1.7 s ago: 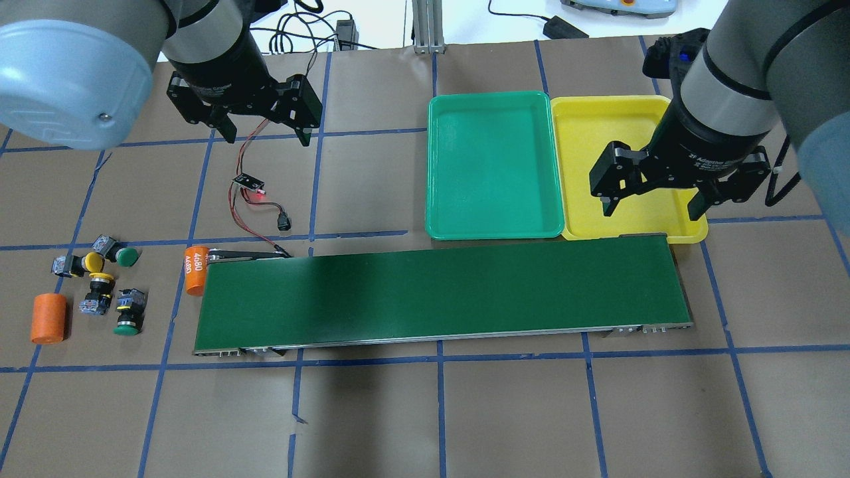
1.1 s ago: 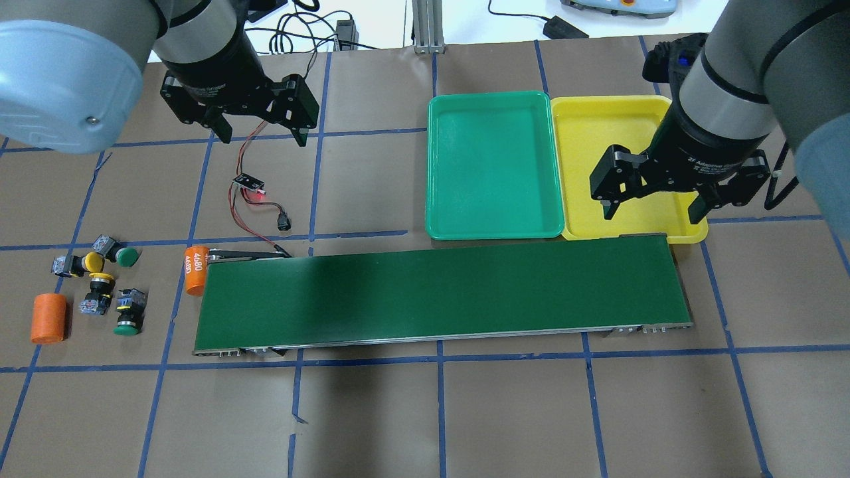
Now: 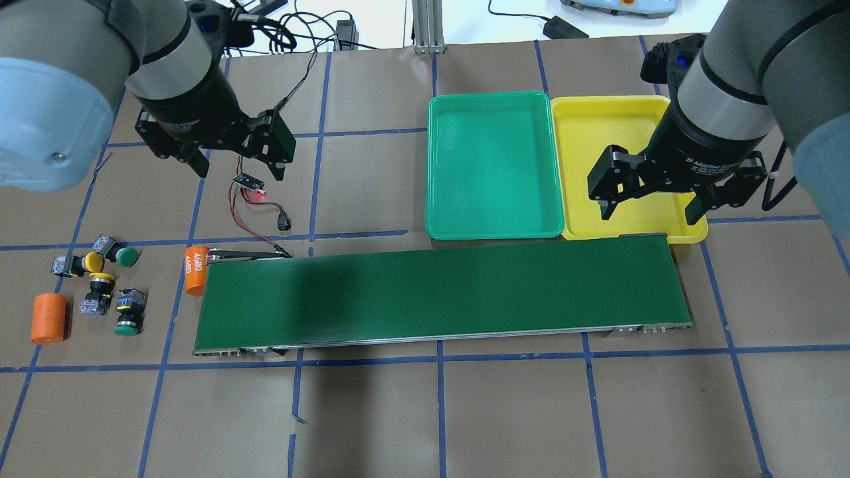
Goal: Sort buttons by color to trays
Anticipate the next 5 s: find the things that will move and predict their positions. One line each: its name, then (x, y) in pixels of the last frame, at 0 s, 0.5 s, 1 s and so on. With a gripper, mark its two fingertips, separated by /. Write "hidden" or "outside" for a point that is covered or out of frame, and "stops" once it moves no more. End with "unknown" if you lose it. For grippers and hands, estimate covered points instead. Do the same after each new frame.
robot's left gripper: (209, 172)/(278, 175) (160, 223)/(223, 220) (140, 255)/(195, 243) (145, 262)/(194, 245) (151, 254)/(197, 236) (162, 261)/(206, 243) (171, 263)/(212, 247) (178, 266)/(216, 251) (187, 266)/(216, 255) (190, 263)/(213, 254) (173, 245)/(198, 237)

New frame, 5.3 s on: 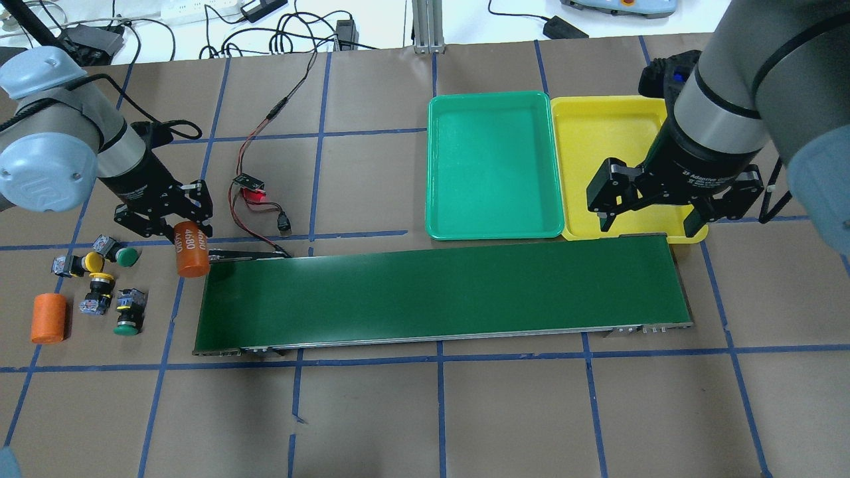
orange cylinder labeled 4680: (191, 248) (284, 268) (354, 285) (371, 297) (387, 289) (398, 288) (409, 288) (420, 288) (432, 288) (444, 288) (456, 287)
green push button: (129, 312) (129, 312) (129, 312) (129, 312) (129, 312) (129, 312) (129, 312) (129, 312) (129, 312) (153, 301) (196, 280)
robot's left gripper: (185, 243)/(211, 234) (269, 269)/(293, 252) (339, 293)/(356, 271) (329, 304)/(359, 274) (251, 280)/(295, 249) (146, 285)/(197, 266) (115, 306)/(163, 297) (115, 303)/(157, 302) (121, 308)/(148, 308) (128, 310)/(145, 307) (167, 282)/(185, 275)

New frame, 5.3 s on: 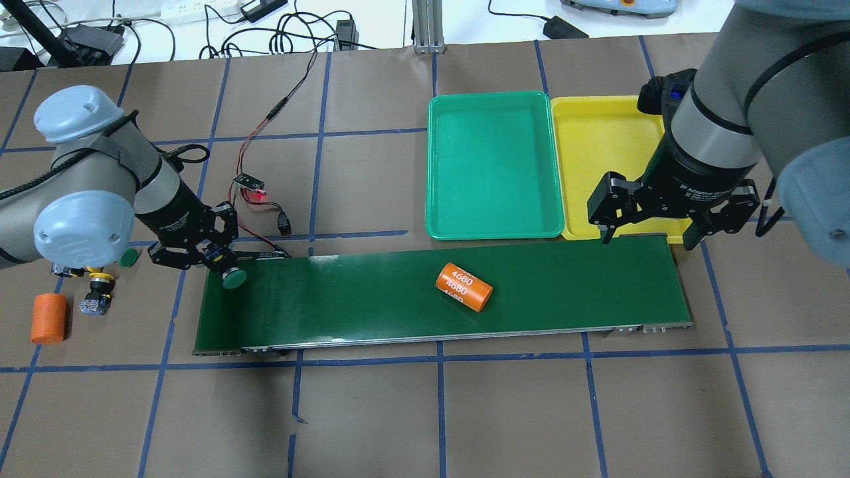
orange cylinder labeled 4680: (464, 287) (476, 285) (488, 285) (499, 285) (510, 284) (522, 284) (534, 283) (546, 283) (557, 283) (568, 282) (580, 281)
green push button: (224, 267) (281, 279) (285, 299) (296, 300) (307, 301) (318, 301) (331, 300) (342, 299) (354, 299) (365, 298) (376, 297)
robot's left gripper: (218, 269)/(235, 258) (270, 285)/(282, 271) (270, 304)/(283, 289) (223, 301)/(263, 269) (129, 284)/(183, 269) (88, 235)/(140, 231) (94, 232)/(141, 218) (99, 249)/(143, 228) (108, 265)/(142, 247) (105, 269)/(138, 250) (110, 265)/(130, 254)

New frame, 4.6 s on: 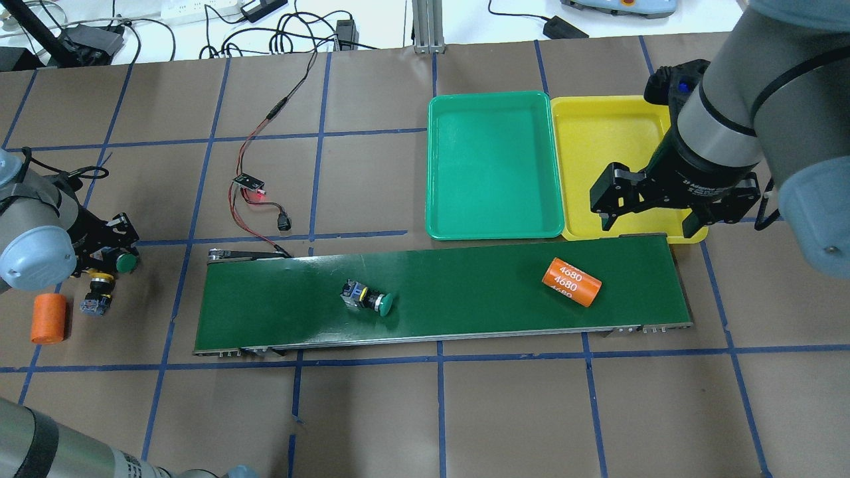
orange cylinder labeled 4680: (571, 281) (583, 281) (594, 281) (605, 280) (616, 279) (628, 279) (640, 279) (649, 279) (659, 282) (674, 282) (690, 284)
green push button: (368, 297) (379, 297) (389, 297) (400, 296) (411, 295) (422, 294) (434, 293) (444, 293) (456, 293) (467, 292) (478, 291)
green push button: (116, 258) (113, 259) (166, 265) (226, 273) (286, 280) (319, 292) (336, 295) (347, 294) (358, 293) (369, 293) (381, 292)
robot's left gripper: (106, 268)/(136, 251) (112, 263)/(128, 255) (122, 258)/(137, 247) (178, 257)/(191, 242) (280, 281)/(287, 265) (297, 302)/(309, 272) (202, 289)/(239, 247) (112, 292)/(167, 271) (70, 301)/(118, 298) (73, 299)/(116, 302) (81, 300)/(119, 302)
robot's right gripper: (607, 224)/(681, 231) (603, 225)/(677, 233) (603, 224)/(677, 232) (603, 224)/(677, 232) (604, 228)/(678, 238) (602, 221)/(674, 250) (598, 226)/(659, 269) (566, 233)/(613, 286) (522, 220)/(556, 273) (510, 231)/(539, 282) (496, 239)/(517, 291)

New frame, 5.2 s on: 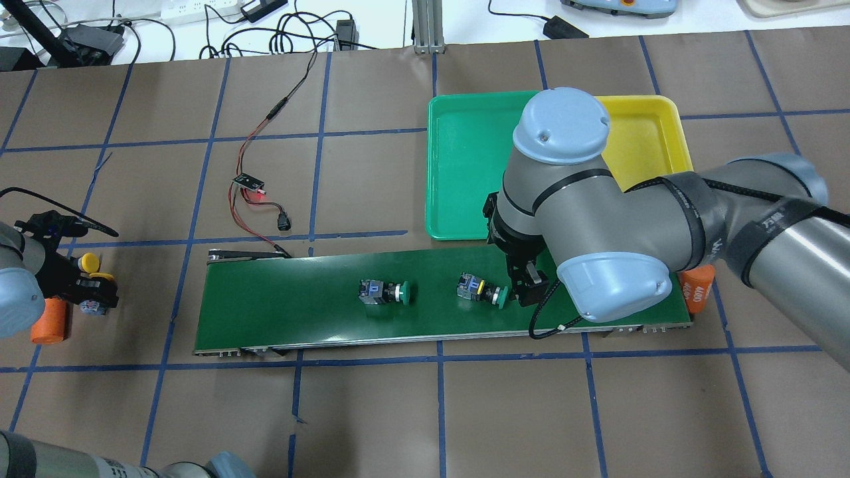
orange cylinder labeled 4680: (696, 285) (724, 306) (763, 327) (773, 331) (771, 328) (770, 325) stops
green push button: (483, 291) (493, 288) (502, 284) (514, 283) (522, 274) (528, 265) (535, 255) (529, 229) (520, 200) (514, 191) (508, 197)
green push button: (385, 292) (397, 292) (407, 291) (419, 289) (430, 289) (442, 289) (453, 288) (465, 287) (476, 286) (488, 285) (499, 285)
yellow push button: (97, 293) (100, 292) (117, 275) (170, 272) (213, 275) (252, 279) (292, 282) (308, 282) (319, 282) (330, 281) (342, 281)
robot's left gripper: (86, 301)/(116, 302) (92, 301)/(112, 300) (115, 284)/(135, 276) (169, 283)/(187, 268) (258, 288)/(270, 269) (283, 293)/(295, 271) (193, 286)/(232, 247) (102, 289)/(148, 260) (42, 309)/(89, 298) (30, 319)/(76, 310) (42, 324)/(75, 318)
robot's right gripper: (495, 243)/(515, 295) (491, 251)/(507, 300) (496, 254)/(511, 302) (513, 261)/(528, 310) (534, 258)/(549, 305) (532, 266)/(545, 309) (531, 255)/(537, 272) (531, 200)/(538, 217) (517, 176)/(522, 191) (510, 185)/(516, 200) (507, 167)/(523, 208)

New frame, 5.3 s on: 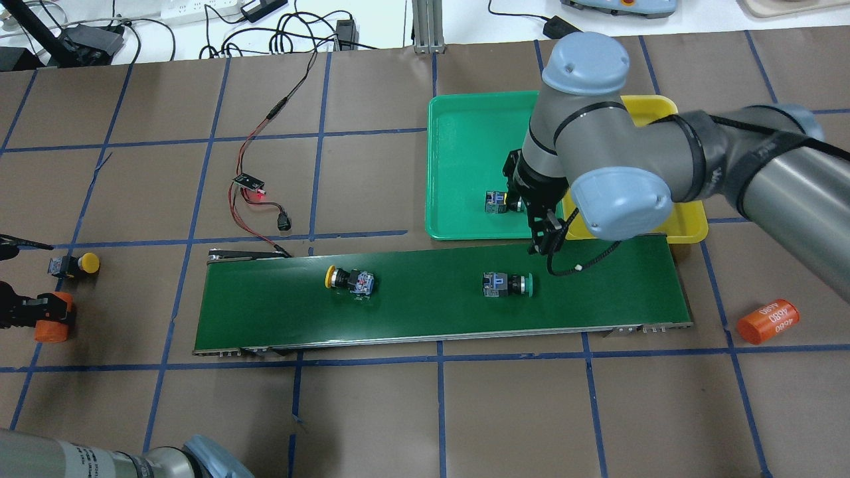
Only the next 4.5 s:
green push button: (507, 284) (519, 284) (531, 283) (541, 283) (551, 281) (554, 263) (550, 226) (527, 170) (498, 167) (472, 159)
yellow push button: (349, 280) (361, 280) (371, 279) (382, 279) (392, 278) (403, 277) (414, 276) (425, 276) (435, 275) (446, 274)
plain orange cylinder: (53, 317) (77, 299) (123, 275) (193, 261) (264, 278) (288, 293) (297, 297) (308, 297) (319, 296) (329, 295)
robot's left gripper: (48, 324)/(72, 319) (72, 310)/(96, 301) (117, 282)/(142, 268) (192, 269)/(213, 250) (266, 296)/(281, 272) (266, 308)/(291, 267) (179, 272)/(213, 231) (89, 272)/(122, 231) (42, 282)/(69, 241) (45, 284)/(70, 245)
robot's right gripper: (513, 201)/(533, 246) (523, 259)/(543, 306) (522, 257)/(542, 304) (529, 259)/(549, 305) (537, 265)/(558, 309) (546, 273)/(555, 288) (542, 232)/(553, 247) (517, 171)/(527, 186) (490, 155)/(500, 169) (487, 147)/(511, 186)

